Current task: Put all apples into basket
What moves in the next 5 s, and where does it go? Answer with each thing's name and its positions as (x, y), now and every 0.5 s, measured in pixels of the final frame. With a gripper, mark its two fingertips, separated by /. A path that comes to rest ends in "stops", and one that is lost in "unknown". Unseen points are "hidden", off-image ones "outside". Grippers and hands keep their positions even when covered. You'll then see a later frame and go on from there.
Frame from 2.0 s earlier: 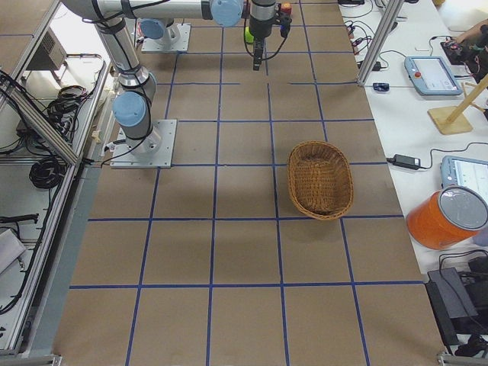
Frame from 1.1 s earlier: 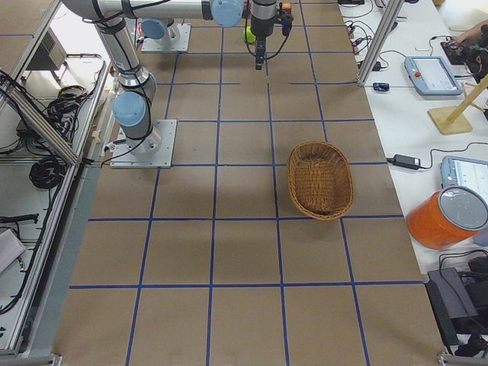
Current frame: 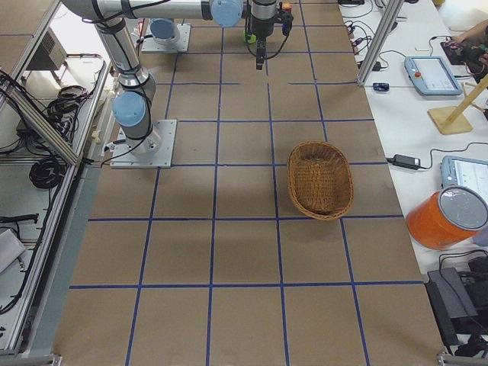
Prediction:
green apple: (251, 35) (255, 46) (260, 57) (264, 67) (267, 77) (267, 77) (267, 77) (267, 77) (267, 77) (268, 77) (281, 81)
dark purple apple: hidden hidden hidden hidden hidden hidden hidden (244, 8) (244, 8) (245, 9) (255, 12)
robot's left gripper: (250, 28)/(248, 38) (249, 32)/(248, 40) (257, 38)/(261, 46) (259, 66)/(267, 74) (262, 74)/(272, 82) (268, 44)/(276, 52) (267, 8)/(267, 18) outside/(251, 2) (244, 1)/(240, 7) (244, 9)/(241, 14) (254, 8)/(254, 13)
robot's right gripper: (259, 54)/(259, 69) (260, 55)/(259, 70) (261, 55)/(260, 70) (263, 60)/(263, 76) (268, 74)/(266, 89) (272, 73)/(269, 89) (271, 63)/(267, 77) (267, 64)/(263, 77) (265, 66)/(261, 79) (266, 69)/(262, 83) (268, 70)/(265, 82)

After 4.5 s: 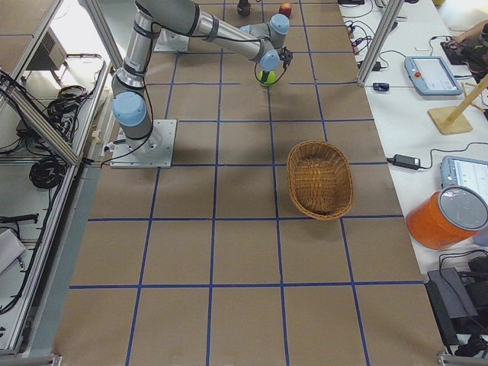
green apple: (267, 77) (280, 80) (293, 84) (312, 123) (319, 170) (317, 183) (315, 194) stops
dark purple apple: (244, 8) (254, 11) (265, 14) (266, 48) (263, 73) stops
robot's left gripper: (244, 8)/(240, 14) (253, 8)/(252, 13) (262, 18)/(265, 25) (261, 53)/(268, 60) (258, 71)/(267, 78) (266, 52)/(275, 60) (279, 8)/(281, 17) outside/(284, 5) (285, 5)/(282, 14) (285, 7)/(284, 14) (272, 8)/(273, 14)
robot's right gripper: (266, 69)/(262, 82) (268, 71)/(264, 82) (288, 72)/(283, 83) (310, 117)/(309, 132) (316, 163)/(316, 179) (312, 185)/(313, 201) (310, 181)/(311, 200) (307, 118)/(311, 135) (280, 67)/(287, 81) (261, 61)/(268, 74) (254, 64)/(262, 76)

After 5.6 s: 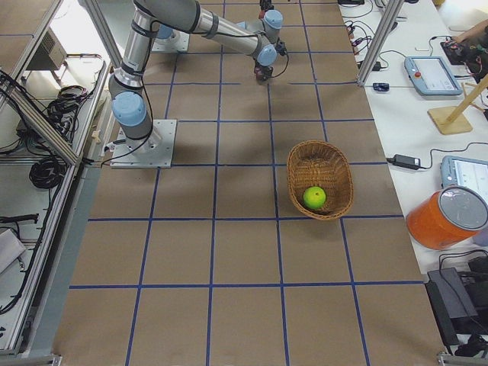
dark purple apple: (263, 72) (274, 74) (295, 105) (309, 135) (321, 165) (315, 170) (309, 174) (304, 178) stops
red apple: (266, 14) hidden hidden hidden (268, 78) hidden hidden hidden hidden (268, 78) (268, 78)
robot's left gripper: (263, 17)/(267, 24) (261, 33)/(267, 40) (261, 61)/(270, 67) (261, 75)/(272, 81) (258, 57)/(269, 65) (249, 14)/(255, 25) outside outside outside stops
robot's right gripper: (256, 68)/(263, 80) (267, 70)/(273, 80) (289, 98)/(293, 111) (305, 133)/(310, 146) (314, 160)/(319, 175) (310, 167)/(314, 182) (307, 165)/(312, 184) (307, 107)/(313, 124) (284, 62)/(287, 78) (276, 63)/(276, 77) (270, 69)/(269, 83)

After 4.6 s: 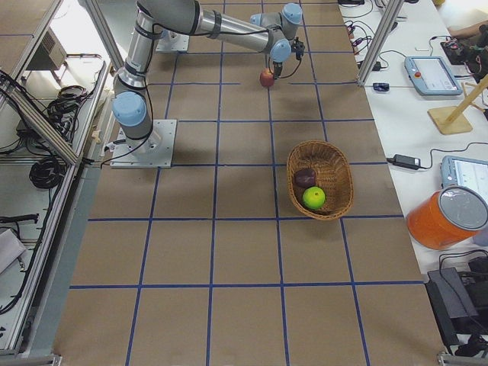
red apple: (268, 78) (268, 78) (268, 78) (269, 78) (277, 76) (286, 75) (302, 106) (317, 142) (317, 154) (317, 165) (317, 165)
robot's right gripper: (274, 64)/(274, 78) (270, 69)/(268, 82) (269, 66)/(268, 80) (267, 68)/(266, 82) (266, 71)/(264, 84) (280, 70)/(278, 81) (304, 90)/(304, 102) (314, 138)/(315, 152) (313, 152)/(314, 167) (313, 150)/(315, 167) (300, 114)/(302, 132)

